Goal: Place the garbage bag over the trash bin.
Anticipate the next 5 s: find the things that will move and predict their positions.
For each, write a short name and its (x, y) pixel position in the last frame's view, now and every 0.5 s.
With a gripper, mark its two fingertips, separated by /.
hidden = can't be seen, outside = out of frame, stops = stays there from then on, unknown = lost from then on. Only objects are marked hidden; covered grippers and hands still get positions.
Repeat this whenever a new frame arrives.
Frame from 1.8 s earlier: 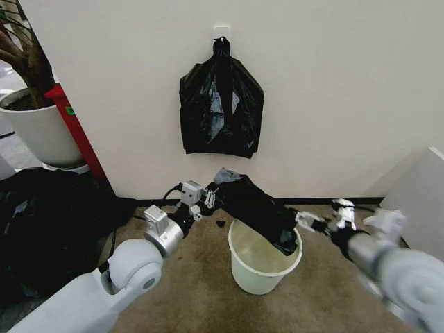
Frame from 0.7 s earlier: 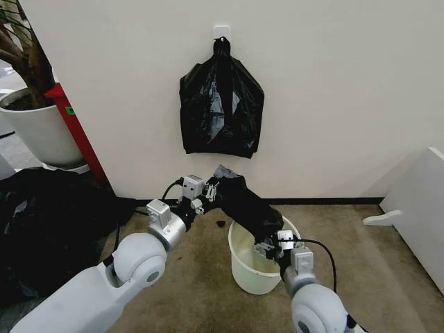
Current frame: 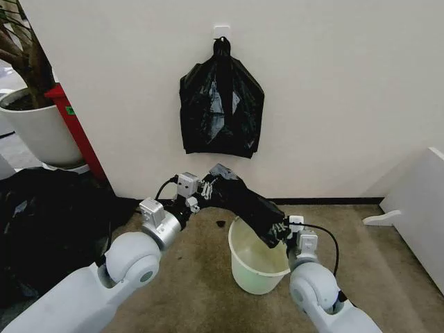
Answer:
black garbage bag: (248, 204) (253, 199) (278, 189) (285, 211) (295, 219) (297, 225) (292, 229) (285, 229) (278, 229) (269, 235) (262, 244)
robot's left gripper: (216, 173)/(216, 173) (220, 172)/(220, 172) (236, 173)/(236, 173) (253, 196)/(254, 196) (263, 204)/(263, 204) (260, 223)/(261, 223) (278, 221)/(278, 221) (263, 215)/(263, 215) (242, 207)/(242, 207) (235, 201)/(236, 201) (222, 216)/(222, 216)
robot's right gripper: (293, 218)/(276, 217) (296, 194)/(295, 193) (316, 158)/(316, 158) (318, 195)/(318, 195) (335, 193)/(335, 193) (321, 220)/(321, 220) (343, 184)/(343, 184) (318, 196)/(318, 196) (295, 208)/(295, 208) (290, 214)/(290, 214) (287, 227)/(287, 227)

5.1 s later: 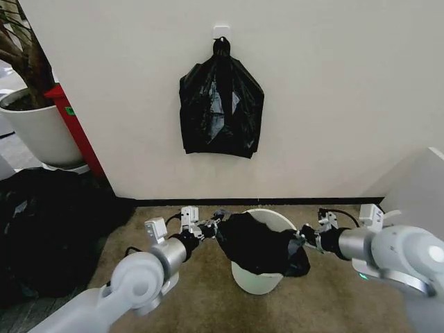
black garbage bag: (262, 245) (260, 258) (268, 262) (271, 259) (268, 249) (267, 253) (265, 250) (265, 250) (265, 250) (263, 250) (260, 250)
robot's left gripper: (222, 216)/(222, 216) (216, 231)/(216, 231) (227, 253)/(227, 253) (228, 251)/(228, 251) (222, 243)/(222, 243) (223, 237)/(223, 237) (220, 233)/(221, 233) (219, 227)/(219, 227) (215, 229)/(215, 229) (210, 233)/(210, 233) (207, 237)/(207, 237)
robot's right gripper: (288, 233)/(288, 233) (296, 252)/(296, 252) (305, 258)/(305, 258) (309, 247)/(299, 242) (318, 235)/(294, 230) (308, 248)/(286, 258) (323, 265)/(294, 257) (320, 280)/(296, 269) (327, 282)/(305, 268) (323, 278)/(311, 270) (309, 261)/(309, 261)

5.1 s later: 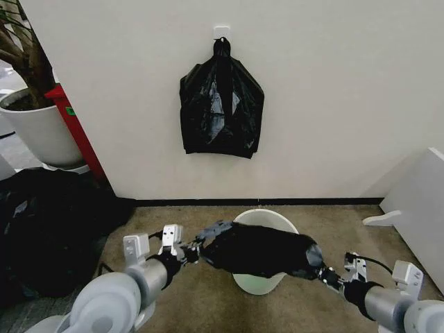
black garbage bag: (259, 250) (259, 263) (263, 257) (261, 257) (261, 257) (262, 258) (260, 258) (259, 259) (258, 261) (259, 263) (259, 264)
robot's left gripper: (203, 241)/(203, 241) (198, 263)/(198, 263) (204, 251)/(204, 251) (208, 253)/(208, 253) (214, 255)/(215, 255) (214, 261)/(214, 261) (192, 263)/(205, 266) (190, 259)/(210, 270) (191, 252)/(207, 270) (205, 259)/(216, 285) (215, 274)/(220, 307)
robot's right gripper: (309, 268)/(309, 268) (312, 289)/(312, 289) (315, 266)/(315, 266) (308, 263)/(308, 263) (305, 260)/(305, 260) (307, 262)/(303, 259) (322, 279)/(306, 270) (323, 282)/(301, 279) (323, 282)/(300, 282) (318, 283)/(294, 283) (316, 281)/(293, 281)

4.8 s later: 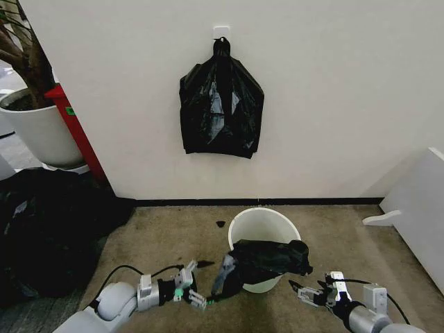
black garbage bag: (259, 264) (259, 264) (260, 264) (260, 263) (260, 263) (260, 263) (259, 256) (257, 247) (258, 239) (250, 232) (240, 245)
white plastic trash bin: (264, 250) (264, 250) (264, 250) (264, 250) (264, 250) (264, 250) (265, 245) (265, 240) (270, 236) (266, 235) (260, 246)
robot's left gripper: (212, 263)/(221, 291) (217, 279)/(222, 314) (198, 257)/(212, 280) (174, 210)/(196, 221) (161, 209)/(188, 210) (161, 209)/(188, 211) (168, 207)/(194, 209) (169, 208)/(195, 210) (169, 208)/(195, 211) (170, 204)/(197, 208) (174, 203)/(201, 209)
robot's right gripper: (316, 281)/(292, 281) (318, 281)/(294, 281) (319, 275)/(294, 277) (342, 227)/(315, 228) (325, 184)/(304, 191) (278, 196)/(263, 207) (277, 214)/(265, 222) (272, 217)/(267, 219) (294, 213)/(294, 213) (298, 233)/(298, 233) (288, 251)/(288, 250)

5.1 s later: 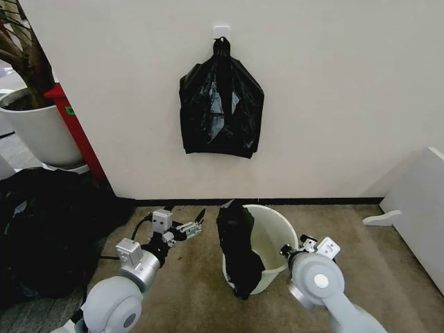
robot's left gripper: (175, 204)/(202, 210) (176, 203)/(203, 210) (173, 200)/(201, 207) (158, 218)/(185, 224) (157, 223)/(184, 228) (160, 220)/(188, 227) (173, 227)/(199, 236) (171, 225)/(198, 233) (171, 219)/(197, 227) (172, 216)/(198, 224) (196, 231)/(220, 240)
robot's right gripper: (289, 252)/(288, 252) (285, 254)/(282, 251) (301, 246)/(284, 234) (268, 227)/(241, 224) (246, 238)/(228, 237) (243, 240)/(240, 239) (251, 233)/(251, 233) (245, 235)/(236, 235) (248, 239)/(239, 238) (249, 233)/(249, 233) (248, 234)/(248, 234)

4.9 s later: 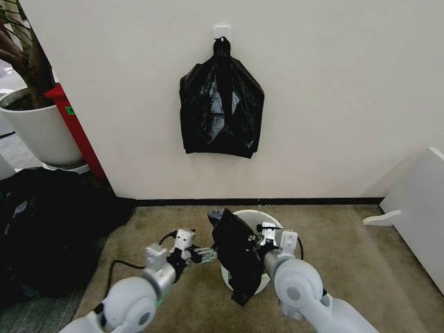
black garbage bag: (237, 255) (238, 254) (239, 253) (239, 253) (239, 253) (240, 254) (242, 245) (245, 225) (244, 213) (241, 209) (244, 209)
white plastic trash bin: (253, 252) (253, 252) (253, 252) (253, 252) (253, 252) (253, 254) (258, 242) (261, 219) (252, 207) (242, 202) (247, 201)
robot's left gripper: (194, 231)/(218, 240) (199, 224)/(224, 229) (205, 238)/(230, 238) (204, 243)/(229, 240) (210, 249)/(226, 246) (218, 250)/(220, 249) (220, 246)/(221, 246) (230, 209)/(230, 208) (207, 192)/(208, 192) (203, 193)/(203, 193) (208, 187)/(208, 187)
robot's right gripper: (248, 233)/(248, 233) (251, 234)/(251, 234) (254, 233)/(254, 233) (254, 234)/(254, 234) (252, 234)/(252, 234) (252, 233)/(252, 232) (256, 230)/(256, 230) (263, 215)/(262, 215) (295, 205)/(295, 205) (301, 193)/(293, 193) (272, 196)/(251, 214)

